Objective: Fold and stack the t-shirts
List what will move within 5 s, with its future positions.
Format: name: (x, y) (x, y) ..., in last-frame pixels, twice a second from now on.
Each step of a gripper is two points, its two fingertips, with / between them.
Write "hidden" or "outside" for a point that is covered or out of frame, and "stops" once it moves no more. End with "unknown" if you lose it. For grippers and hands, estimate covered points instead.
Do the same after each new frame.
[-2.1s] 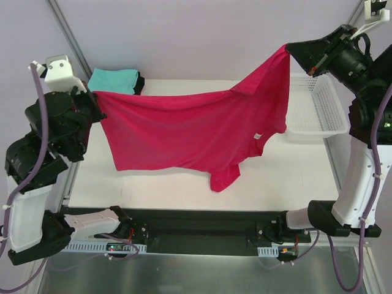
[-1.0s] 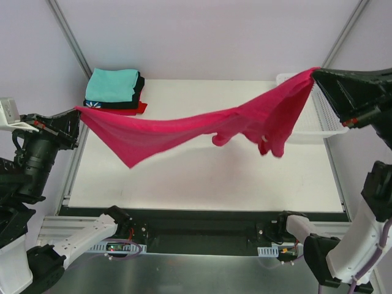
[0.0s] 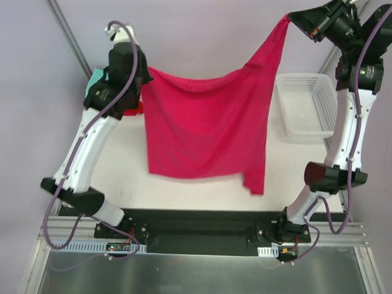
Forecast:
crimson t-shirt: (212, 121) (219, 89) (205, 138) (196, 172) (195, 178) (195, 178) (195, 178) (195, 177) stops
robot's left gripper: (142, 67)/(142, 67) (137, 68)/(138, 68) (136, 171)/(137, 170) (126, 166)/(141, 160) (146, 155)/(153, 153) (150, 144)/(150, 144) (148, 147)/(148, 146) (152, 148)/(152, 148) (158, 139)/(158, 139) stops
robot's right gripper: (290, 14)/(290, 14) (291, 35)/(291, 35) (251, 179)/(251, 179) (253, 176)/(267, 180) (245, 150)/(245, 150) (234, 135)/(234, 135) (231, 136)/(231, 136) (241, 131)/(241, 131) (248, 126)/(248, 126) (227, 113)/(227, 113) (228, 128)/(228, 128)

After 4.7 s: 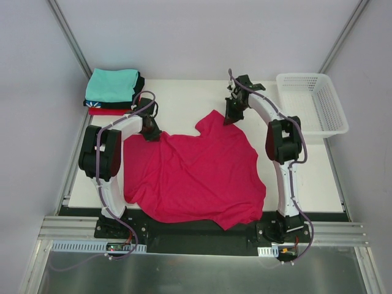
crimson t-shirt: (196, 175) (197, 173) (203, 167) (204, 166) (205, 165) (205, 165) (205, 165) (205, 165) (205, 165) (205, 164) (209, 153)
robot's left gripper: (158, 140)/(158, 140) (158, 140)/(159, 140) (162, 132)/(162, 132) (170, 122)/(170, 122) (161, 110)/(167, 108) (152, 147)/(156, 146) (152, 145)/(158, 143) (148, 147)/(167, 142) (150, 148)/(170, 146) (152, 146)/(172, 144) (157, 136)/(176, 134)
robot's right gripper: (225, 125)/(225, 125) (231, 127)/(231, 127) (243, 119)/(243, 119) (243, 115)/(243, 115) (237, 99)/(254, 103) (236, 144)/(255, 141) (237, 142)/(255, 140) (230, 143)/(249, 142) (229, 143)/(248, 143) (231, 143)/(250, 144) (231, 128)/(248, 130)

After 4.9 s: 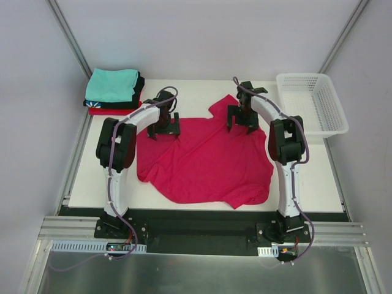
crimson t-shirt: (208, 156) (214, 143) (216, 141) (216, 141) (216, 141) (216, 141) (216, 140) (218, 137) stops
robot's left gripper: (156, 139)/(176, 137) (159, 125)/(178, 124) (160, 123)/(178, 121) (157, 128)/(176, 126) (155, 135)/(176, 133) (160, 144)/(181, 142) (161, 142)/(182, 139) (159, 143)/(180, 140) (158, 142)/(179, 140) (160, 146)/(180, 145) (160, 146)/(180, 144)
robot's right gripper: (230, 132)/(248, 133) (242, 122)/(259, 125) (242, 119)/(259, 123) (232, 128)/(250, 129) (236, 133)/(255, 133) (231, 113)/(247, 116) (230, 106)/(242, 113) (237, 100)/(247, 109) (237, 96)/(249, 103) (231, 140)/(249, 142) (241, 139)/(259, 138)

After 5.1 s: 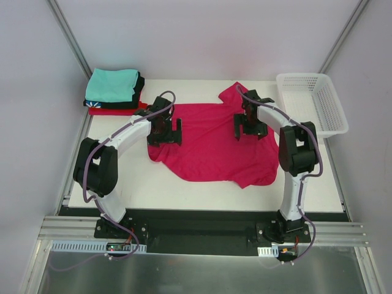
robot's left gripper: (160, 146)/(180, 144) (161, 143)/(182, 142) (165, 147)/(181, 147) (163, 149)/(172, 149) (164, 155)/(164, 155) (159, 154)/(160, 154) (152, 165)/(152, 165) (141, 171)/(141, 171) (138, 176)/(138, 176) (137, 172)/(141, 171) (148, 157)/(152, 156)

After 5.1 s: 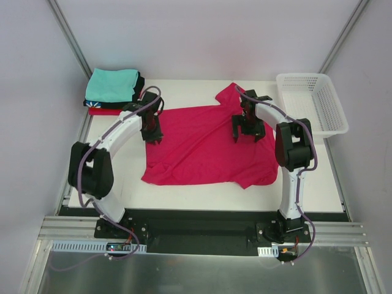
robot's left gripper: (155, 143)/(158, 143) (158, 129)/(159, 129) (158, 122)/(159, 121) (159, 113)/(160, 113) (150, 122)/(156, 120) (151, 156)/(157, 154) (150, 157)/(156, 155) (143, 162)/(149, 160) stops
robot's right gripper: (237, 142)/(255, 141) (237, 141)/(255, 141) (236, 140)/(254, 141) (235, 135)/(253, 136) (227, 140)/(245, 140) (228, 137)/(246, 138) (232, 135)/(249, 137) stops

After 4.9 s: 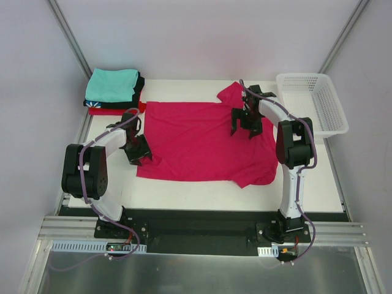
robot's left gripper: (142, 164)/(151, 159) (141, 160)/(151, 155) (142, 164)/(152, 159) (139, 167)/(150, 162) (139, 169)/(149, 164) (143, 169)/(146, 167) (142, 167)/(145, 165) (143, 167)/(144, 167) (142, 167)/(143, 167) (139, 172)/(139, 172) (134, 172)/(142, 169)

